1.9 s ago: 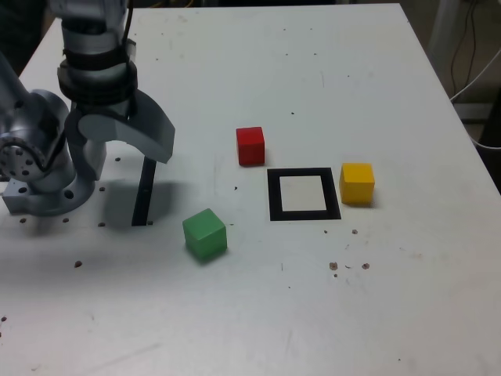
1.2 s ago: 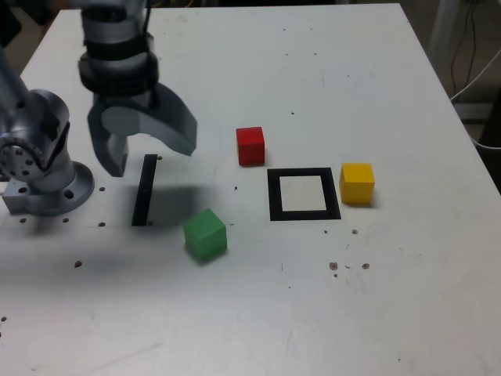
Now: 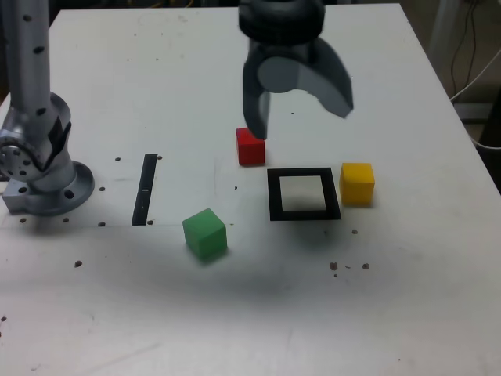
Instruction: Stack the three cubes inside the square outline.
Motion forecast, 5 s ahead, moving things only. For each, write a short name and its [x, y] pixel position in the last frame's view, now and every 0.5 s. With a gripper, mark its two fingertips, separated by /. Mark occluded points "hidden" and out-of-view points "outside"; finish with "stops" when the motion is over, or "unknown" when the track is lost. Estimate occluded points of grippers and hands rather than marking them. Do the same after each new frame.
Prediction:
red cube: [250, 146] [250, 146] [250, 146] [250, 146] [250, 146] [250, 146] [252, 147] [257, 146] [267, 151] [280, 160] [289, 168]
gripper: [343, 134]/[266, 128] [306, 136]/[237, 124] [286, 137]/[221, 125] [280, 146]/[223, 135] [278, 156]/[227, 146] [266, 157]/[229, 149] [263, 154]/[236, 149] [262, 156]/[241, 152] [282, 150]/[259, 145] [295, 166]/[272, 162] [298, 180]/[276, 176]

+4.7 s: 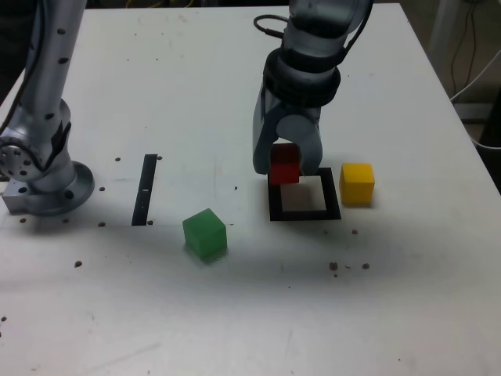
red cube: [285, 164] [292, 171] [299, 179] [306, 186] stops
gripper: [293, 169]/[270, 166] [303, 183]/[280, 180] [325, 192]/[286, 186] [342, 196]/[287, 187] [342, 186]/[277, 177] [329, 167]/[263, 155] [384, 146]/[309, 136] [399, 167]/[325, 153] [410, 181]/[339, 168] [403, 187]/[339, 177] [387, 193]/[339, 185]

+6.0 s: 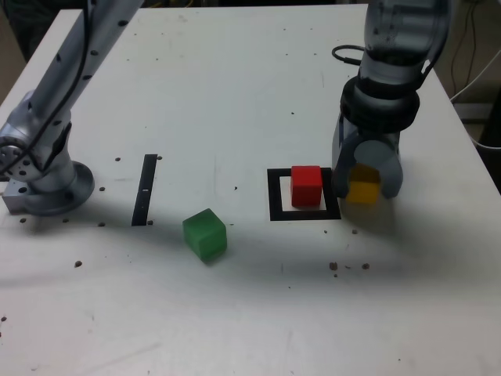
yellow cube: [363, 183] [341, 170] [318, 158] [301, 149] [302, 156] [307, 161] stops
gripper: [374, 193]/[351, 190] [354, 160]/[332, 157] [323, 159]/[302, 154] [311, 160]/[290, 155] [312, 165]/[291, 162] [322, 172]/[296, 169] [359, 176]/[289, 166] [357, 176]/[288, 166] [359, 175]/[289, 166] [334, 159]/[262, 148] [236, 172]/[161, 154]

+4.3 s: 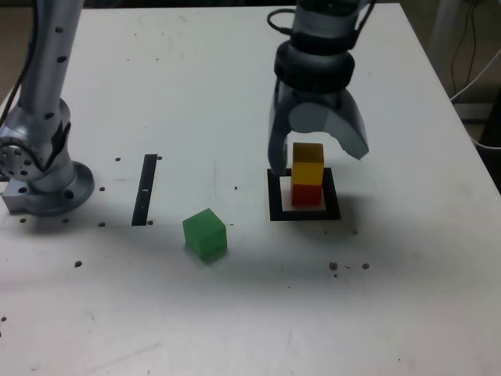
green cube: [205, 234] [205, 234] [205, 234] [205, 234] [205, 234] [205, 234] [205, 236] [216, 238] [186, 183] [232, 124] [298, 115]
gripper: [354, 172]/[283, 162] [280, 154]/[205, 139] [213, 202]/[135, 190] [228, 234]/[153, 230] [233, 233]/[169, 234] [237, 244]/[179, 244] [231, 245]/[187, 246] [222, 243]/[203, 244] [195, 188]/[175, 187] [245, 132]/[223, 130] [309, 125]/[287, 122]

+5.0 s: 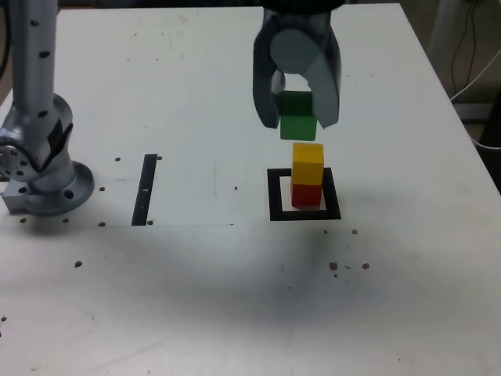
green cube: [298, 115] [298, 125] [303, 134] [307, 136] [307, 137] [307, 139] stops
gripper: [309, 125]/[287, 122] [308, 134]/[288, 130] [312, 143]/[292, 139] [318, 145]/[297, 141] [323, 147]/[298, 142] [323, 150]/[297, 145] [366, 156]/[292, 141] [363, 155]/[290, 140] [331, 128]/[255, 117] [243, 129]/[169, 113] [188, 149]/[121, 127]

